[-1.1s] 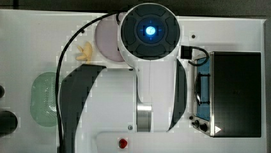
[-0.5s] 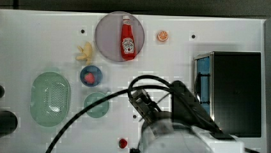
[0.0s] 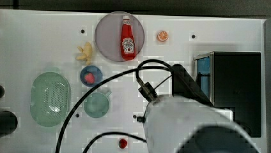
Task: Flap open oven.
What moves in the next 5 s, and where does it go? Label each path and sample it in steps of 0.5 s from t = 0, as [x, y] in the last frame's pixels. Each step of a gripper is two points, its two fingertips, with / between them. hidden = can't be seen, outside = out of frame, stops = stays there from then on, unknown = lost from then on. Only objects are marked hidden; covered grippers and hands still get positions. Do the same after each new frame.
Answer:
blue oven door with black handle: [203, 88] [203, 88] [203, 88] [203, 88] [203, 88] [203, 88] [203, 88] [202, 88] [200, 88] [190, 88] [186, 88]
black robot gripper: [169, 101]/[172, 104] [176, 101]/[179, 103] [191, 101]/[194, 103] [204, 99]/[207, 101] [207, 93]/[210, 95] [208, 89]/[210, 91] [206, 87]/[208, 90] [205, 87]/[207, 90] [207, 86]/[207, 89] [190, 84]/[190, 88] [180, 85]/[180, 88]

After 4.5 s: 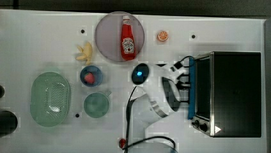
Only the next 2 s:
blue oven door with black handle: [191, 88] [186, 88] [181, 87] [179, 87] [179, 87]
black robot gripper: [190, 84]/[190, 88] [181, 85]/[181, 88] [171, 86]/[171, 89] [162, 87]/[162, 90] [146, 79]/[146, 83]

